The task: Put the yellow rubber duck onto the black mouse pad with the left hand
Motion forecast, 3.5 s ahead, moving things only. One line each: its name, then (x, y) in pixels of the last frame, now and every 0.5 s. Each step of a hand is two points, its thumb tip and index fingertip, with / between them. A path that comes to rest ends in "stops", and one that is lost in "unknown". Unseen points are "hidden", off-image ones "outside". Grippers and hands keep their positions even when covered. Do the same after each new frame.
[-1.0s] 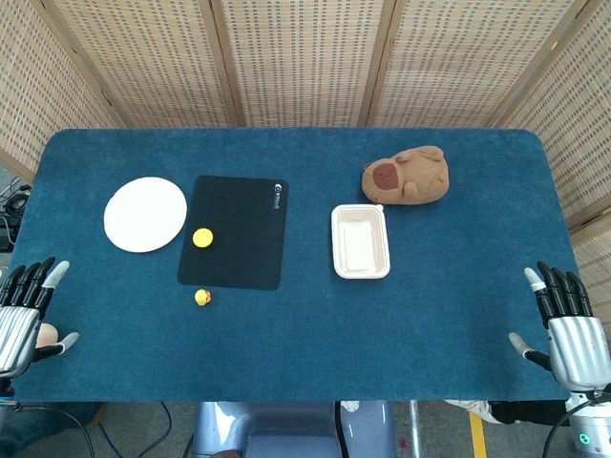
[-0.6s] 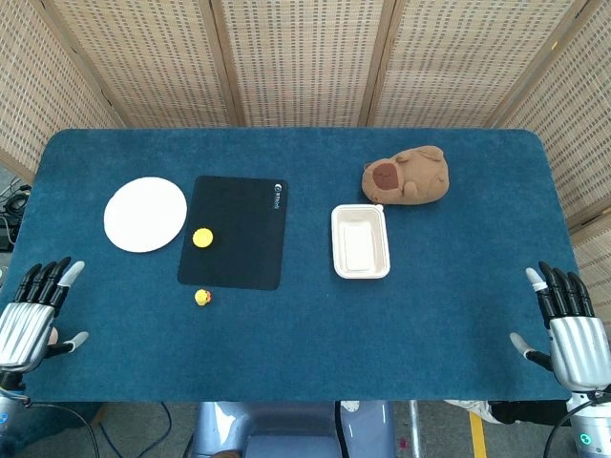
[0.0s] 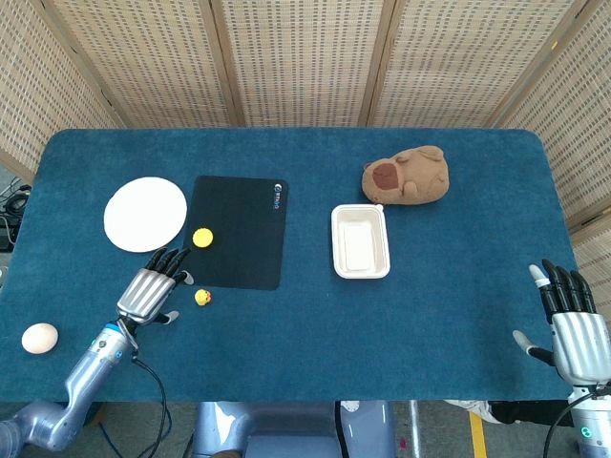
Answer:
yellow rubber duck: (202, 298) (202, 298) (200, 297) (188, 275) (182, 247) (194, 235) (201, 236) (201, 236)
left robot hand: (178, 313)/(191, 281) (197, 305)/(207, 284) (203, 304)/(211, 290) (192, 283)/(197, 269) (187, 256)/(190, 243) (197, 244)/(201, 230) (204, 254)/(217, 204) (152, 262)/(147, 193)

